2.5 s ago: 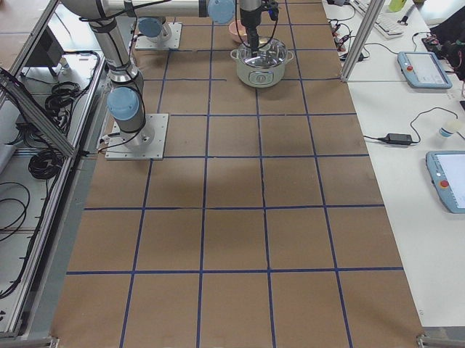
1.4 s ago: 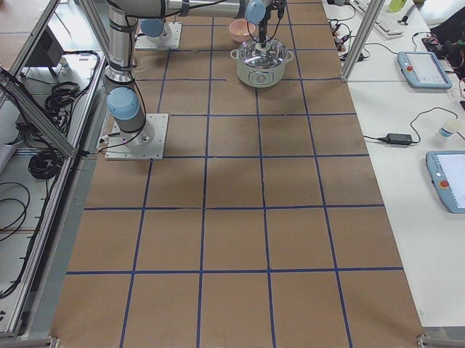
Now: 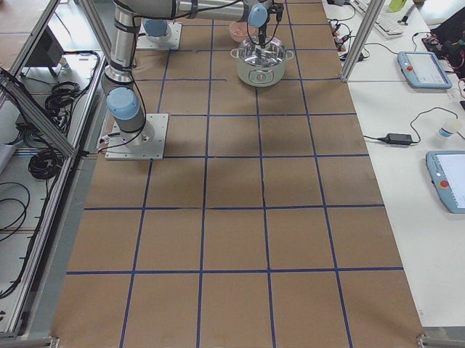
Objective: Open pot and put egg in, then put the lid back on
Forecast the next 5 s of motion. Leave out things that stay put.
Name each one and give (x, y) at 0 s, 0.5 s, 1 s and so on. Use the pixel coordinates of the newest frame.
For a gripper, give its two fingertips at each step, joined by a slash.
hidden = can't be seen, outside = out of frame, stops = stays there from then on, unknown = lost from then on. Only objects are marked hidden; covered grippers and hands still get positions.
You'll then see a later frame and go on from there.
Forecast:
glass pot lid: (263, 51) (264, 47) (265, 43) (261, 45) (255, 49) (252, 51) stops
right gripper: (262, 48)/(262, 44) (264, 43)/(264, 39) (265, 38)/(265, 35) (261, 39)/(261, 36) (256, 44)/(256, 40) (253, 46)/(253, 42) (252, 47)/(252, 43) stops
left gripper: outside outside (238, 21)/(250, 23) (237, 24)/(249, 26) (235, 28)/(247, 29) (235, 30)/(247, 31) (235, 32)/(247, 32) (235, 32)/(247, 32) (236, 32)/(245, 32) (238, 32)/(244, 32) (242, 32)/(246, 32)

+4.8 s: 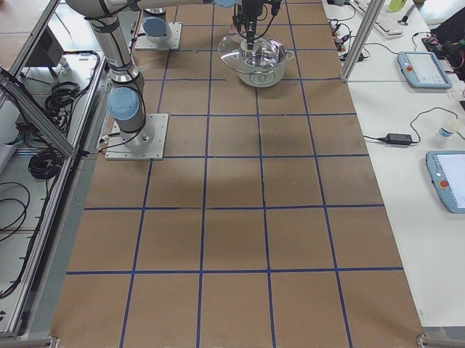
glass pot lid: (249, 53) (249, 53) (250, 53) (250, 54) (250, 54) (252, 53) (255, 51) (258, 48) (259, 47) stops
right gripper: (250, 49)/(250, 45) (250, 49)/(250, 45) (250, 49)/(250, 45) (250, 49)/(250, 46) (250, 50)/(250, 46) (252, 49)/(252, 45) (255, 47)/(255, 43) (258, 44)/(258, 41) (259, 43)/(259, 40) stops
left gripper: (239, 32)/(243, 32) (247, 31)/(251, 31) (254, 31)/(259, 31) (261, 30)/(266, 31) (262, 38)/(267, 39) (262, 43)/(267, 43) outside outside outside outside outside

